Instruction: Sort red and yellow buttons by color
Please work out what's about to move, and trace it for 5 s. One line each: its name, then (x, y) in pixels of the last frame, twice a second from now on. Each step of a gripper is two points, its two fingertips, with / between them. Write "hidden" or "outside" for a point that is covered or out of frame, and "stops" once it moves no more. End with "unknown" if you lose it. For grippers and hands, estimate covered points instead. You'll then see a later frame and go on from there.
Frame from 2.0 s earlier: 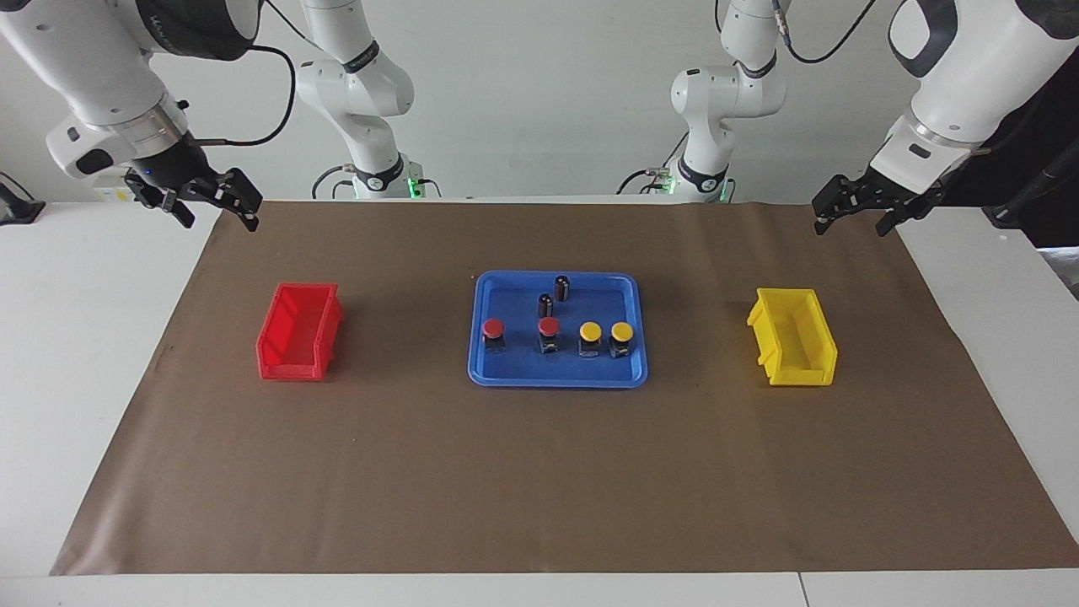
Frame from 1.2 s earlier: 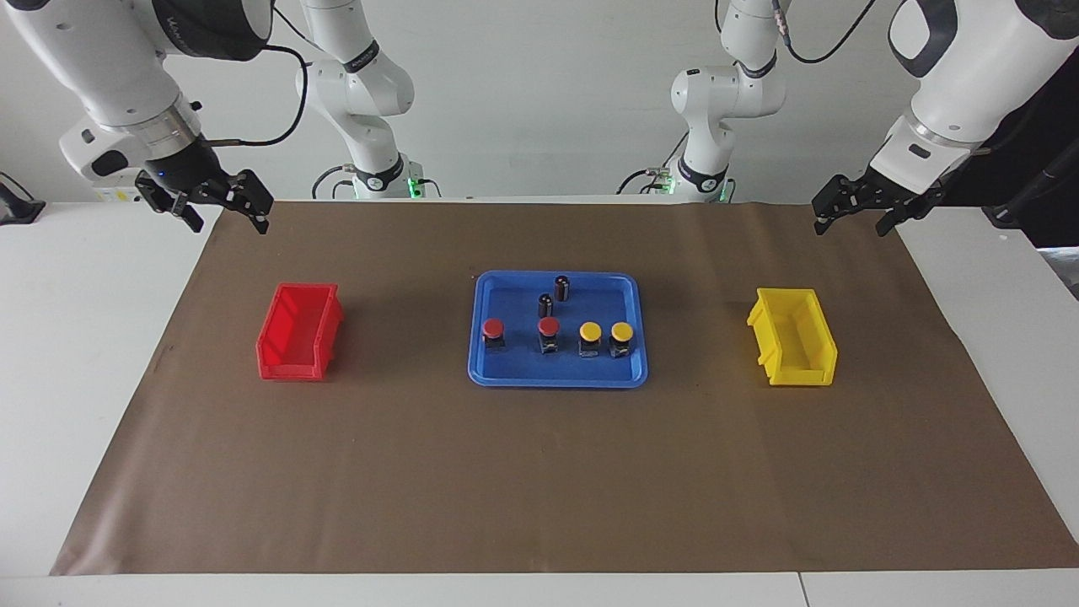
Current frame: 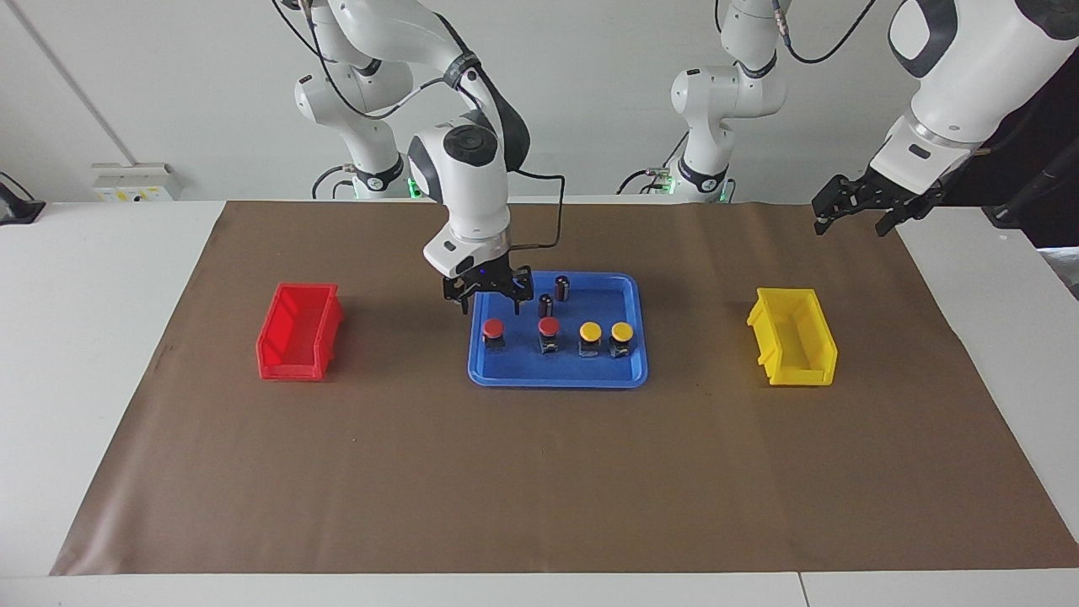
red button: (492, 334) (492, 334) (492, 334) (491, 332) (375, 305) (277, 301) (294, 310) (302, 314) stops
yellow button: (620, 339) (620, 339) (620, 339) (620, 339) (620, 339) (620, 339) (620, 339) (636, 336) (692, 328) (747, 319) (807, 313)
robot's left gripper: (822, 230)/(879, 231) (822, 230)/(879, 231) (818, 230)/(876, 231) (815, 250)/(873, 252) (672, 293)/(722, 290) (617, 322)/(650, 319) (608, 329)/(640, 326) (606, 336)/(637, 333) (613, 337)/(632, 334) (680, 312)/(701, 309) (814, 307)/(837, 307)
robot's right gripper: (469, 312)/(516, 313) (476, 323)/(511, 322) (478, 332)/(511, 330) (483, 332)/(504, 331) (320, 287)/(346, 284) (266, 300)/(288, 295) (281, 308)/(302, 304) (292, 313)/(312, 310) (274, 307)/(314, 299) (332, 282)/(389, 275) (521, 316)/(571, 317)

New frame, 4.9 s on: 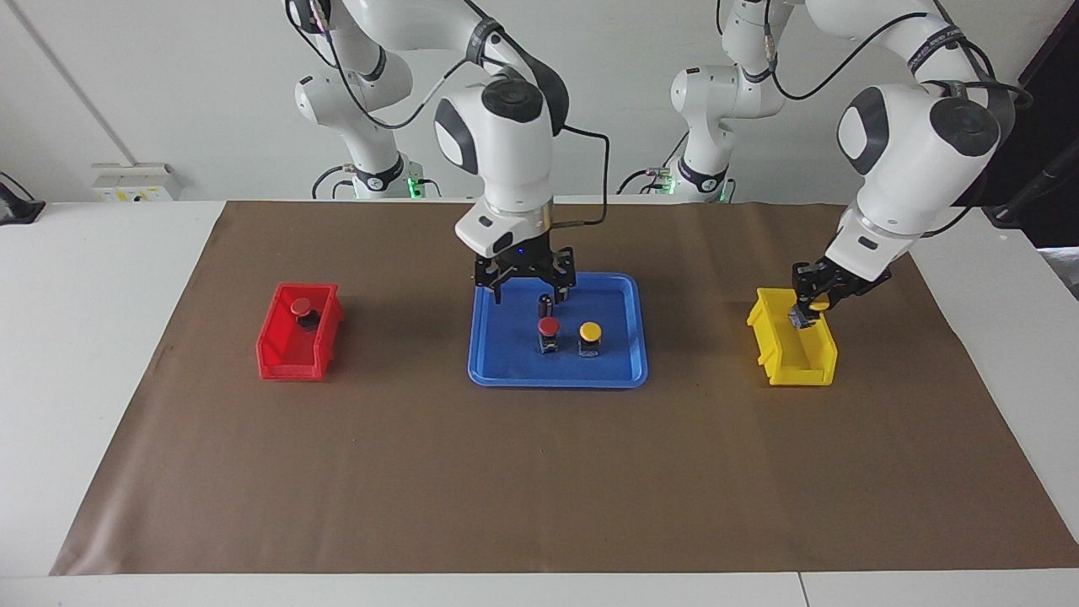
red button: (548, 334) (548, 334) (548, 334) (541, 329) (435, 321) (281, 323) (295, 335) stops
yellow button: (590, 339) (590, 339) (590, 339) (590, 339) (590, 339) (590, 339) (590, 339) (590, 339) (590, 339) (590, 339) (619, 329)
robot's left gripper: (812, 306)/(835, 305) (798, 319)/(819, 319) (784, 323)/(803, 322) (780, 322)/(807, 322) (805, 319)/(840, 320) (825, 252)/(890, 255) (655, 311)/(711, 312) (572, 350)/(619, 351) (566, 339)/(612, 340) (574, 334)/(604, 334) (586, 335)/(607, 333)
robot's right gripper: (514, 309)/(566, 310) (533, 327)/(576, 328) (529, 330)/(568, 331) (537, 332)/(558, 333) (424, 321)/(448, 321) (259, 323)/(284, 320) (280, 334)/(302, 331) (282, 337)/(304, 334) (267, 334)/(310, 328) (193, 250)/(255, 242) (190, 239)/(252, 236)

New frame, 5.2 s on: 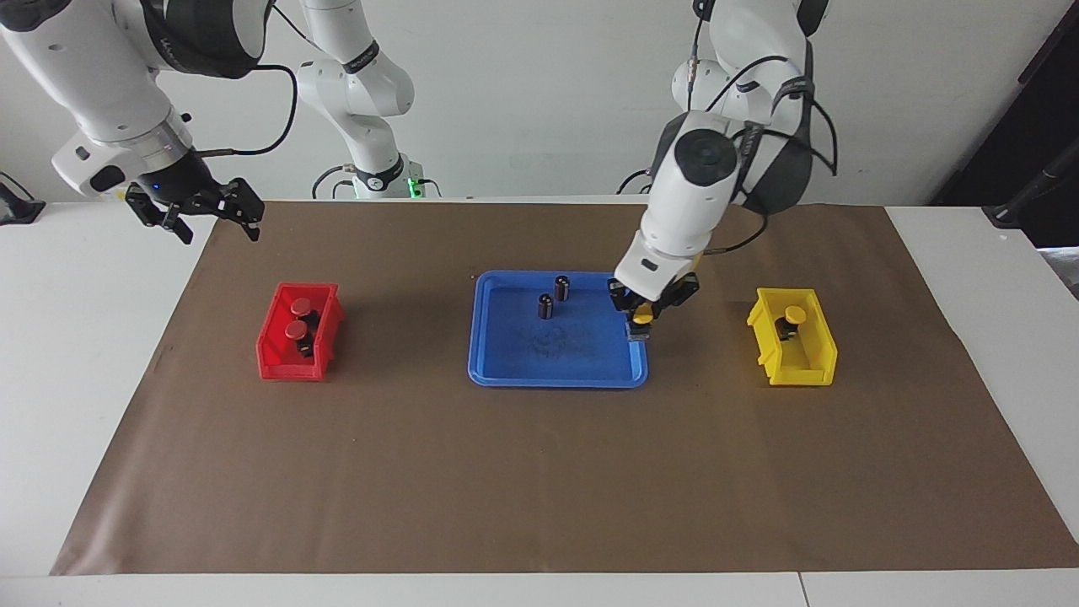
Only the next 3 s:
yellow button: (641, 322) (814, 305) (823, 334) (811, 347) stops
robot's left gripper: (630, 318)/(652, 316) (830, 293)/(853, 296) (822, 325)/(844, 328) (807, 342)/(828, 344) (797, 349)/(818, 351) (814, 336)/(852, 340) (830, 314)/(875, 318)

